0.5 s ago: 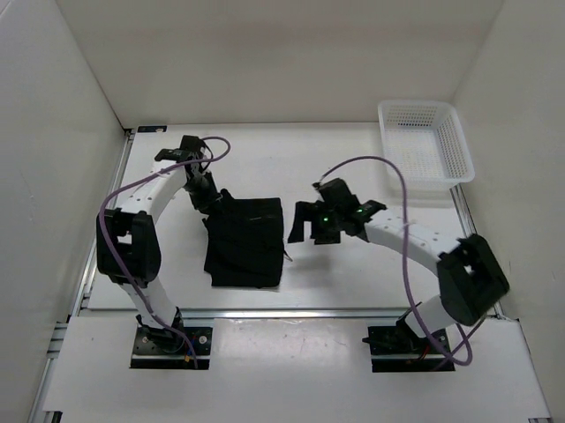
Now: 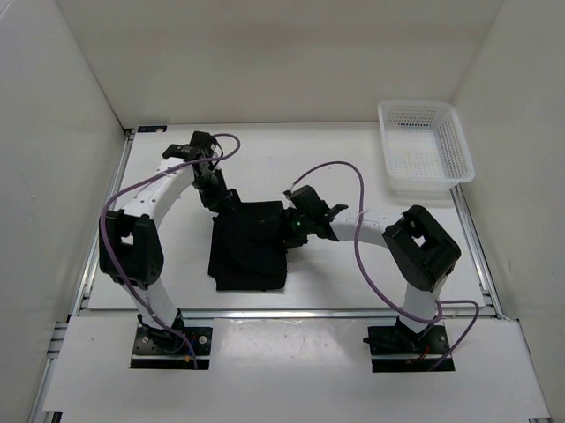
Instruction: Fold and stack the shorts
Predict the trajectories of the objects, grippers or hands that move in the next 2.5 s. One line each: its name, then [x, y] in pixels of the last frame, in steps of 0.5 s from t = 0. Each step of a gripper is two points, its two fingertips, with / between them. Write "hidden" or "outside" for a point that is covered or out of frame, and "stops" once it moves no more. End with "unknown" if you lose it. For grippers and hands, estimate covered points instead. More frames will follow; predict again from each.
black shorts: [249, 244] [265, 241] [281, 252] [282, 254] [279, 242] [277, 232]
robot's left gripper: [231, 213]/[234, 212] [259, 202]/[261, 201] [256, 235]/[259, 234] [234, 239]/[261, 233] [223, 230]/[244, 224] [199, 217]/[228, 208]
robot's right gripper: [273, 246]/[276, 246] [287, 226]/[314, 229] [329, 228]/[357, 235] [315, 242]/[341, 247] [314, 247]/[315, 247] [333, 186]/[364, 192]

